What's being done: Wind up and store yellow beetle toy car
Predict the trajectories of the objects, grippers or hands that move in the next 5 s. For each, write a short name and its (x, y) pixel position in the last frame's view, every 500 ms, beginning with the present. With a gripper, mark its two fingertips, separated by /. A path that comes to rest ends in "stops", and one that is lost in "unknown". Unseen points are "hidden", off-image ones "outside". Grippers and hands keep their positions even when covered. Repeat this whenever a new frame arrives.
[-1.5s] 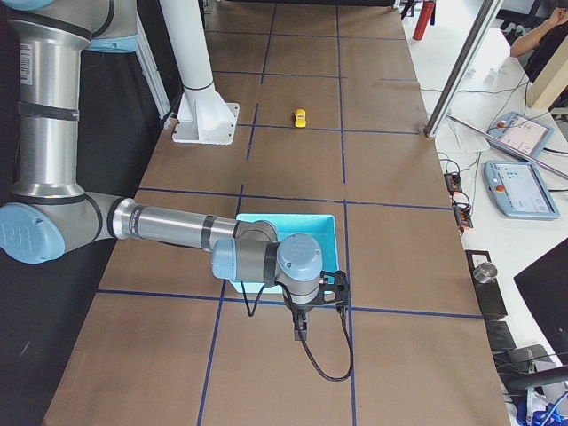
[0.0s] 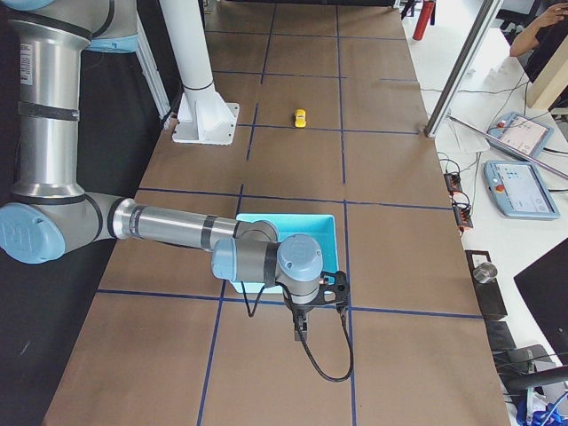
robot's left gripper: outside/(328, 0) (336, 17)/(328, 22) (334, 49)/(320, 51) (323, 74)/(305, 74) (317, 82)/(299, 82) (321, 87)/(301, 87) (319, 98)/(299, 97) (318, 111)/(299, 110) (312, 116)/(292, 115) stops

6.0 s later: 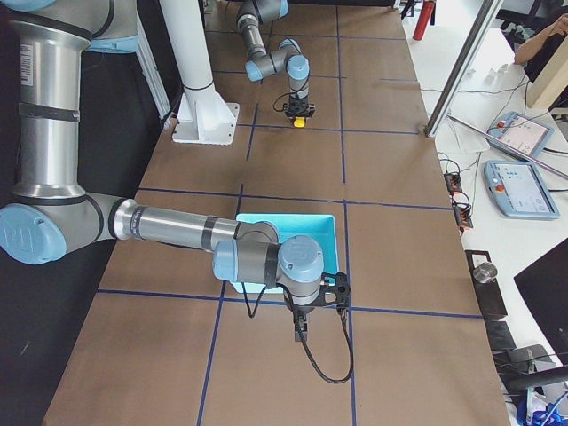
robot's left gripper: (307, 120)/(295, 119) (309, 117)/(298, 117) (317, 114)/(306, 114) (315, 122)/(304, 122) stops

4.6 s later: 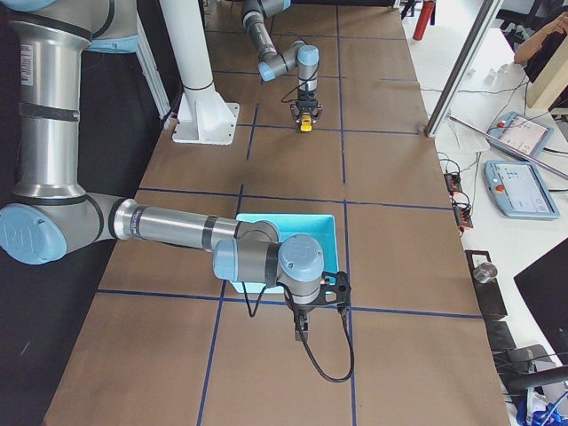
yellow beetle toy car: (305, 122) (305, 120) (304, 118) (303, 117) (303, 115) (303, 113) (303, 111) stops
robot's left gripper: (312, 126)/(302, 125) (311, 123)/(301, 123) (310, 122)/(300, 121) (310, 120)/(300, 120) (309, 119)/(299, 118) (309, 116)/(298, 116) (308, 115)/(298, 114) (309, 112)/(299, 112) stops

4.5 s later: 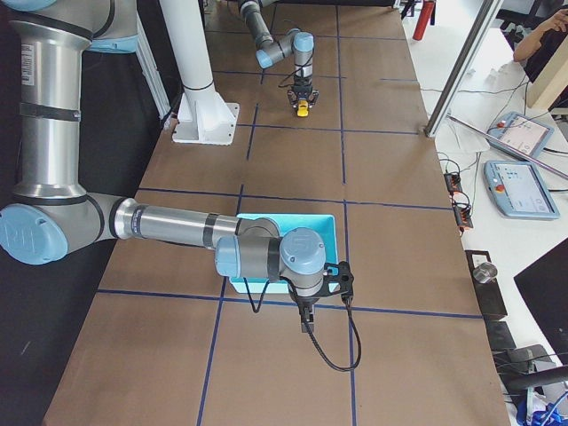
yellow beetle toy car: (303, 107) (302, 107) (301, 107) (301, 117) (299, 154) (298, 191) (297, 209) (297, 209) (297, 209) hidden hidden
robot's left gripper: (309, 111)/(299, 110) (309, 110)/(299, 110) (308, 109)/(298, 109) (309, 109)/(297, 108) (312, 107)/(294, 107) (313, 107)/(294, 106) (316, 104)/(298, 104) (321, 90)/(303, 91) (334, 70)/(316, 73) (342, 51)/(325, 54) (343, 33)/(329, 38)
robot's right gripper: (306, 290)/(308, 323) (305, 291)/(307, 324) (305, 291)/(307, 324) (305, 291)/(307, 324) (305, 291)/(307, 325) (305, 291)/(306, 325) (305, 291)/(306, 325) (305, 291)/(306, 325) (304, 290)/(306, 324) (309, 272)/(314, 304) (308, 247)/(318, 275)

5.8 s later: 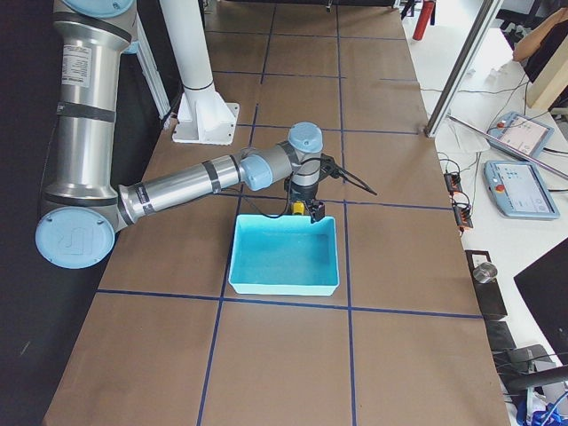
robot's left gripper: (339, 2)/(332, 10) outside outside stops
robot's right gripper: (295, 204)/(313, 222) (285, 191)/(307, 200) (283, 190)/(307, 191) (279, 196)/(302, 194) (281, 201)/(304, 198) (284, 205)/(307, 202) (284, 210)/(307, 206) (284, 212)/(308, 209) (289, 211)/(307, 209) (293, 212)/(305, 210) (298, 198)/(309, 197)

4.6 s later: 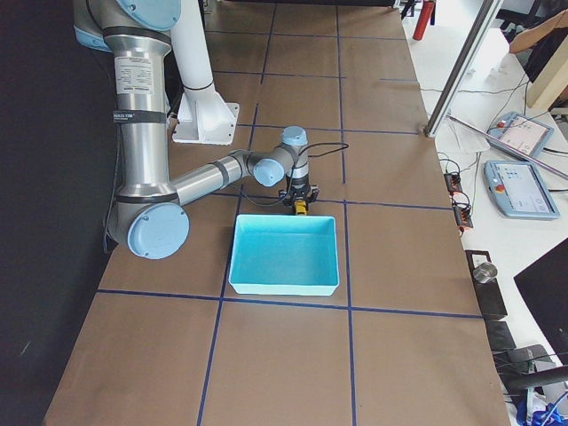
yellow beetle toy car: (300, 209) (303, 196) (298, 202) (292, 218) (288, 234) (285, 250) (283, 259) (284, 260) (284, 260) (284, 260) hidden
robot's right gripper: (294, 211)/(306, 209) (297, 192)/(309, 190) (293, 196)/(306, 194) (278, 227)/(291, 227) (274, 249)/(288, 250) (278, 257)/(291, 257) (279, 253)/(291, 253) (276, 253)/(293, 253) (271, 248)/(298, 249) (275, 252)/(302, 263) (272, 263)/(292, 289)

